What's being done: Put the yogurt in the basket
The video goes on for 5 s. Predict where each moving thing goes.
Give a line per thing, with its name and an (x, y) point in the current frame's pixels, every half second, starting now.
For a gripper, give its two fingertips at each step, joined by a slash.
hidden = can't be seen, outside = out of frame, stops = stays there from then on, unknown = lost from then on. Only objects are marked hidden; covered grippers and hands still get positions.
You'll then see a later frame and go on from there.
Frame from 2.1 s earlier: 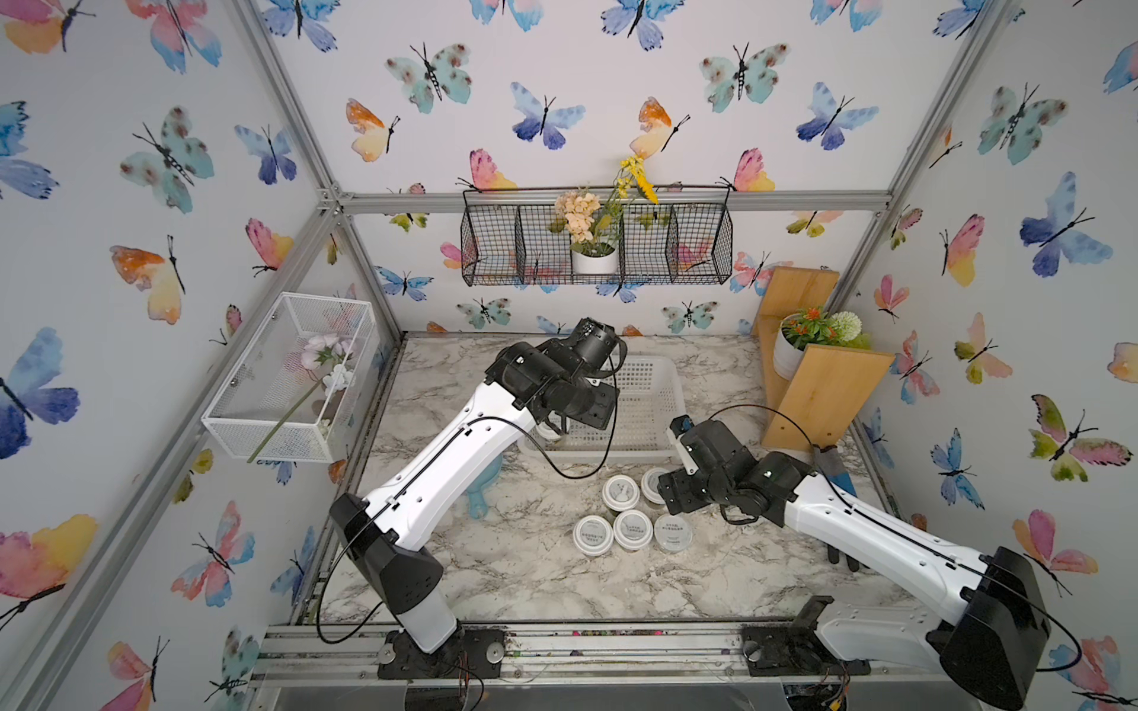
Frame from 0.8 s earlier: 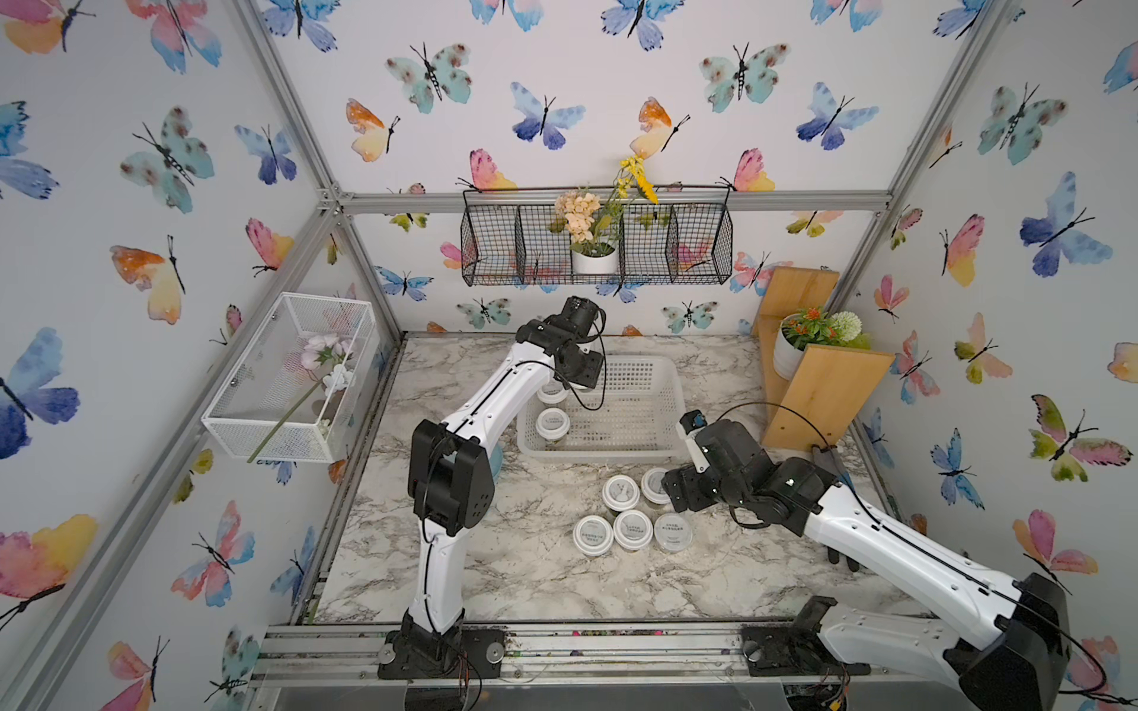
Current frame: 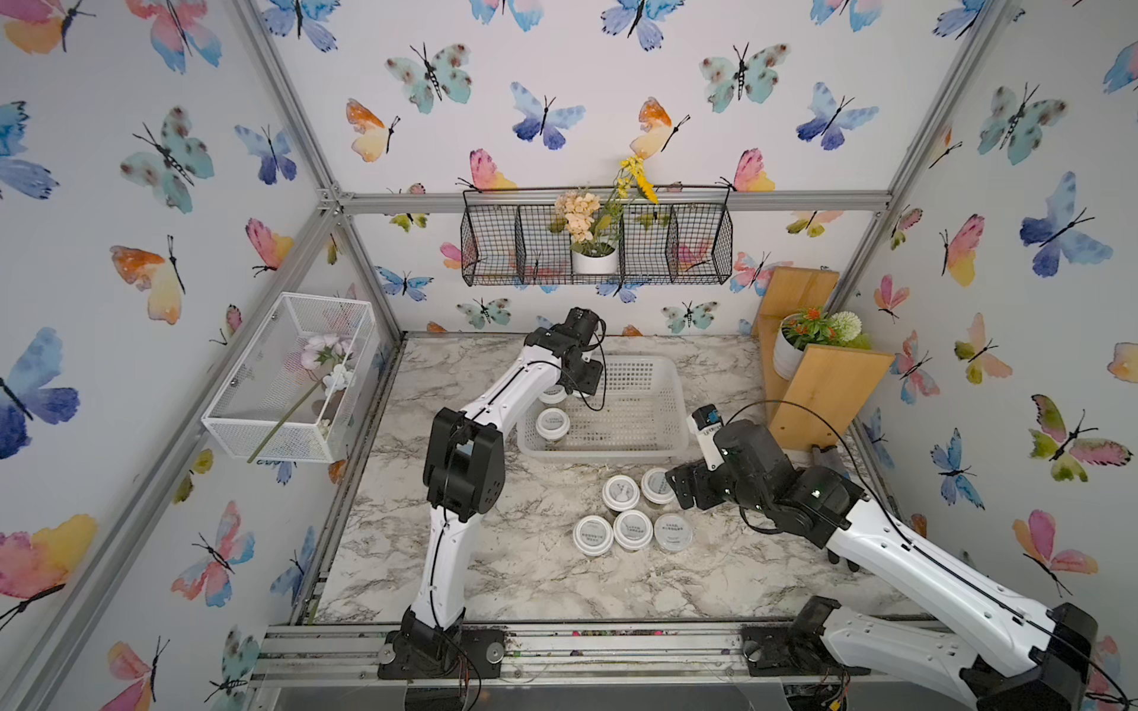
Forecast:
left gripper: (592, 368)/(583, 396) (592, 372)/(584, 400) (594, 373)/(585, 402) (597, 371)/(587, 403) (612, 367)/(602, 400) (622, 392)/(610, 427) (616, 455)/(601, 493) (615, 499)/(599, 539) (613, 512)/(597, 551) stops

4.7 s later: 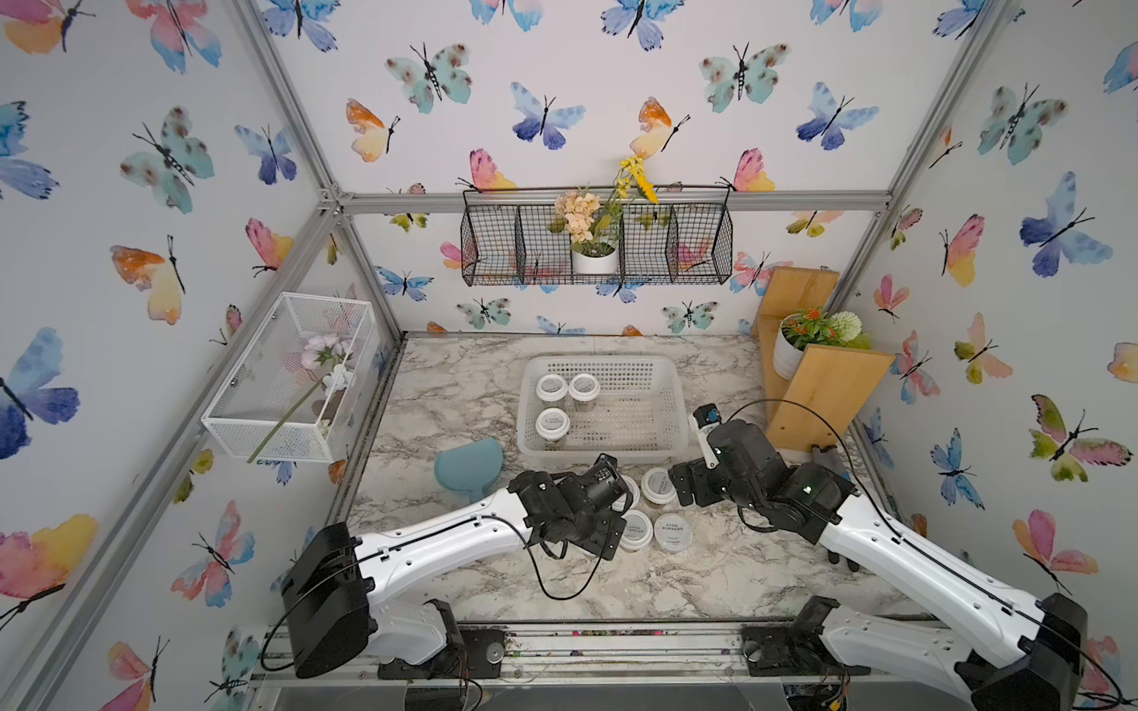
left gripper: (619, 519)/(603, 558) (612, 522)/(595, 561) (609, 522)/(591, 561) (606, 521)/(589, 558) (607, 505)/(591, 542) (612, 480)/(596, 519) (612, 435)/(600, 473) (610, 407)/(600, 442) (605, 402)/(596, 435) stops

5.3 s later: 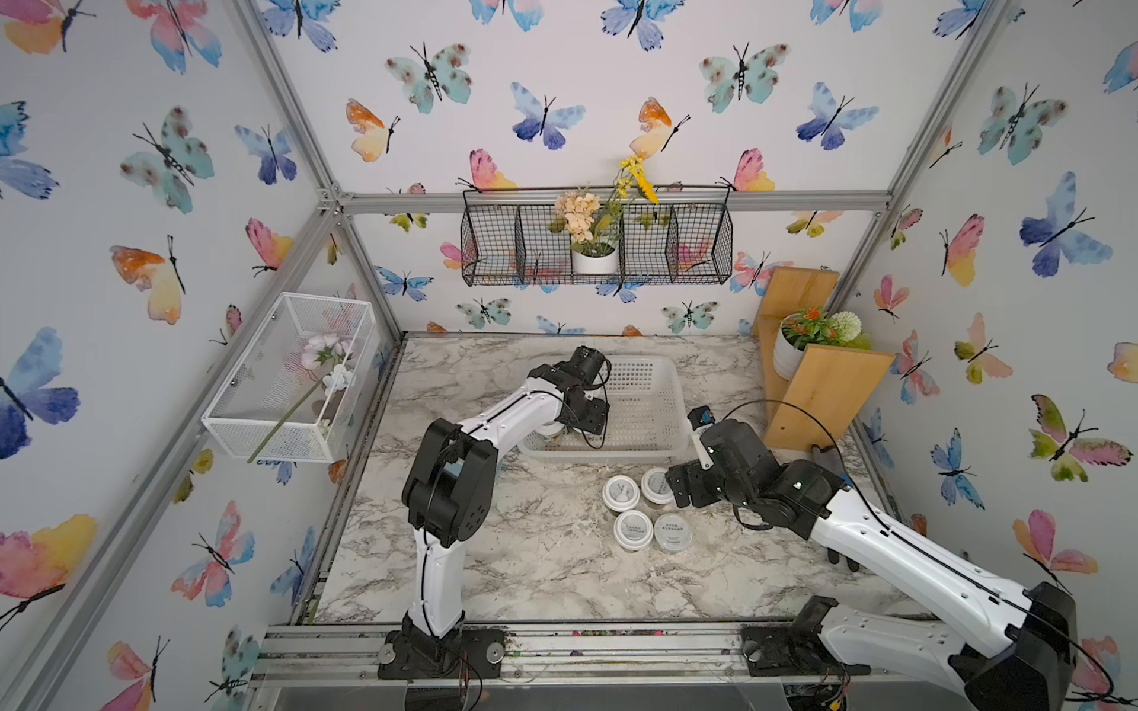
left gripper: (597, 402)/(589, 435) (605, 396)/(597, 430) (610, 377)/(601, 412) (582, 413)/(575, 453) (554, 450)/(547, 492) (546, 459)/(537, 505) stops
right gripper: (665, 469)/(677, 508) (665, 469)/(677, 508) (665, 469)/(677, 508) (662, 472)/(675, 511) (657, 477)/(671, 516) (653, 483)/(669, 521) (650, 489)/(668, 526) (654, 498)/(671, 536) (642, 508)/(660, 547) (619, 514)/(635, 553) (617, 514)/(633, 553)

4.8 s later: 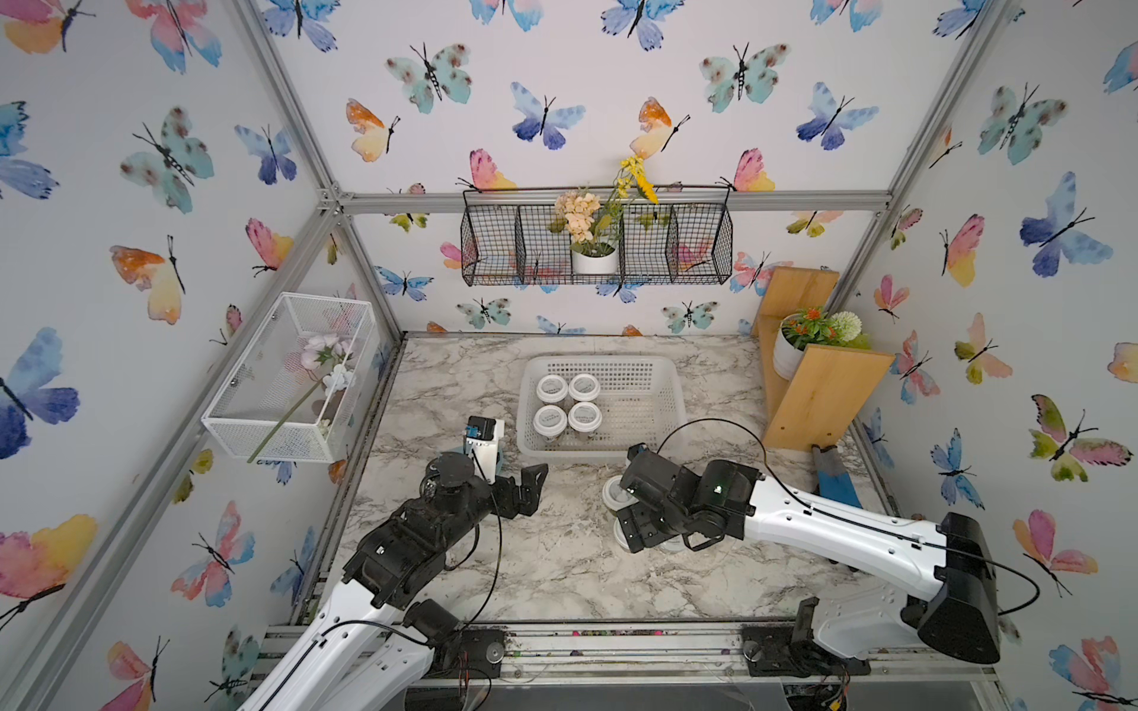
white-lidded yogurt cup: (633, 530) (633, 530) hidden hidden hidden (628, 526) (614, 511) (598, 479) (611, 441) (620, 408) (622, 391)
right gripper: (617, 514)/(633, 553) (617, 515)/(633, 553) (613, 515)/(629, 555) (614, 517)/(630, 556) (617, 517)/(633, 555) (615, 514)/(631, 551) (602, 497)/(619, 536) (588, 463)/(603, 503) (602, 422)/(613, 459) (611, 389)/(619, 421) (613, 373)/(620, 403)

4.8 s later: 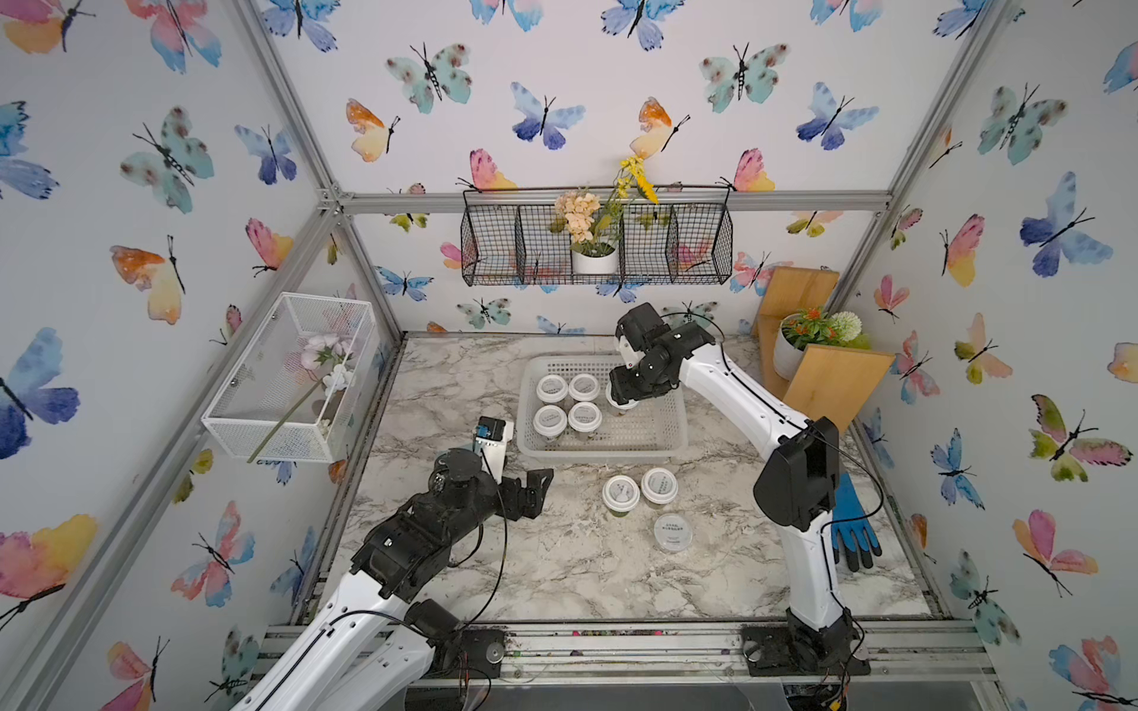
right gripper: (613, 375)/(621, 405) (612, 370)/(620, 400) (611, 367)/(618, 397) (610, 369)/(617, 398) (608, 371)/(615, 400) (605, 370)/(611, 401) (604, 370)/(611, 403) (605, 369)/(612, 402) (606, 368)/(612, 400) (624, 373)/(629, 409) (674, 443)/(683, 480)

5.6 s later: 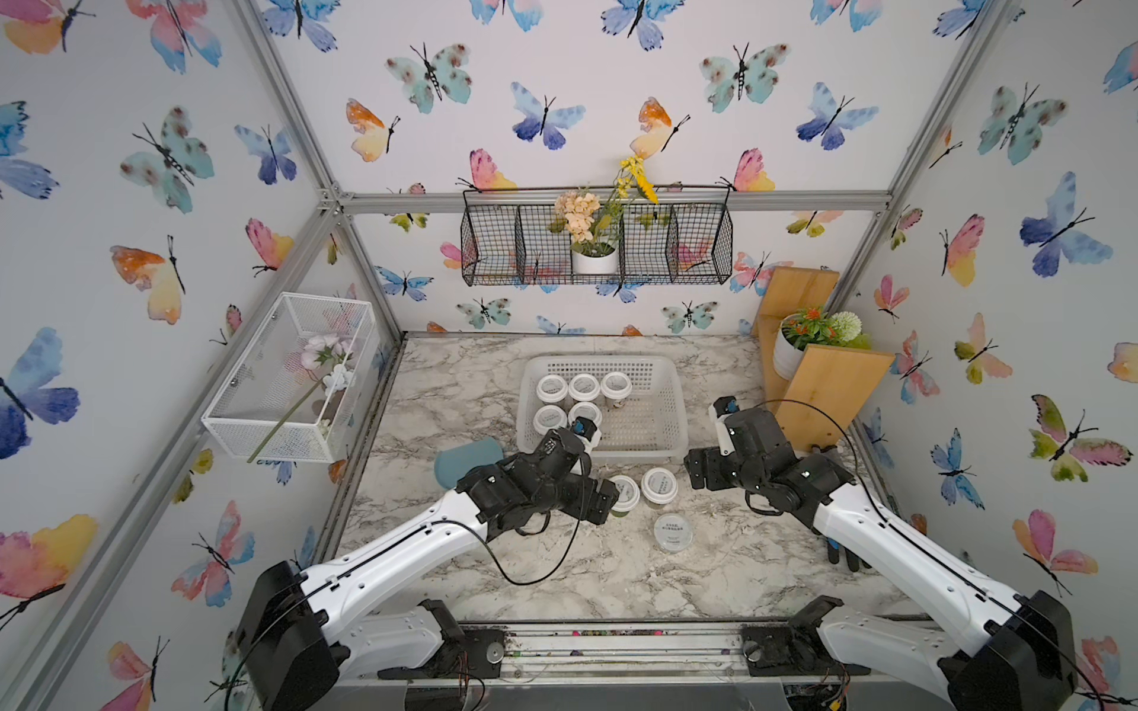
left gripper: (619, 485)/(603, 524) (632, 493)/(618, 532) (637, 488)/(623, 526) (642, 483)/(628, 519) (645, 480)/(631, 515) (644, 480)/(629, 515) stops

